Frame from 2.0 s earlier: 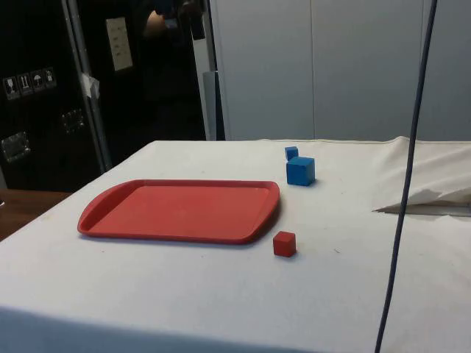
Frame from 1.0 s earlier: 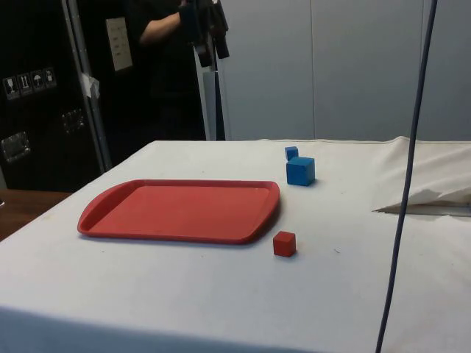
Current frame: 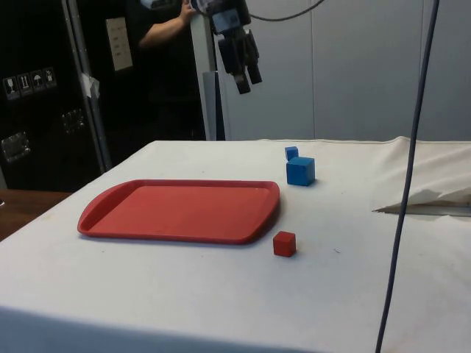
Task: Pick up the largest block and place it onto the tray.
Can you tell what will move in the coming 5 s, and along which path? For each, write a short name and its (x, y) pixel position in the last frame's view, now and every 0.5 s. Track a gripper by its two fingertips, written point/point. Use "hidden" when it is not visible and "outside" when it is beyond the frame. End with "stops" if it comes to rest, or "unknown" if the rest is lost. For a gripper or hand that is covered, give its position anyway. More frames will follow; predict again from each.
robot gripper: (244, 92)/(257, 82) (261, 106)/(271, 94) (272, 120)/(283, 106) (278, 133)/(291, 119) (285, 145)/(299, 132) (288, 156)/(303, 143) (291, 163)/(306, 150) (294, 167)/(310, 155) (296, 173)/(311, 161) (299, 175)/(308, 164) (295, 174)/(303, 164)

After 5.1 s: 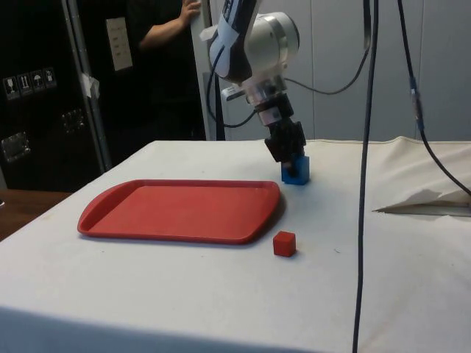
large blue cube: (295, 170) (280, 160) (263, 154) (241, 149) (219, 143) (198, 139) (182, 146) (173, 160) (171, 178) (168, 191) (166, 201)
robot gripper: (294, 174)/(302, 163) (277, 165)/(287, 152) (261, 158)/(272, 146) (237, 154)/(249, 140) (214, 149)/(228, 134) (192, 145)/(209, 131) (175, 153)/(194, 138) (167, 166)/(184, 150) (164, 185)/(183, 167) (159, 195)/(183, 177) (153, 198)/(184, 181)

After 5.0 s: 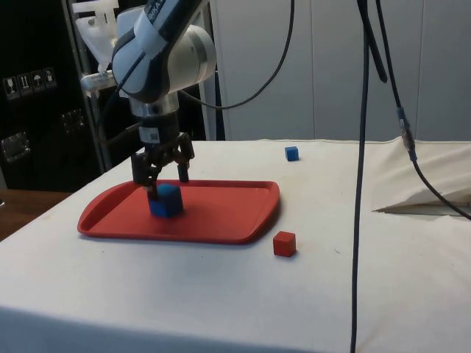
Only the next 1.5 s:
robot gripper: (153, 198)/(184, 181) (145, 179)/(178, 164) (137, 161)/(171, 147) (130, 146)/(166, 133)

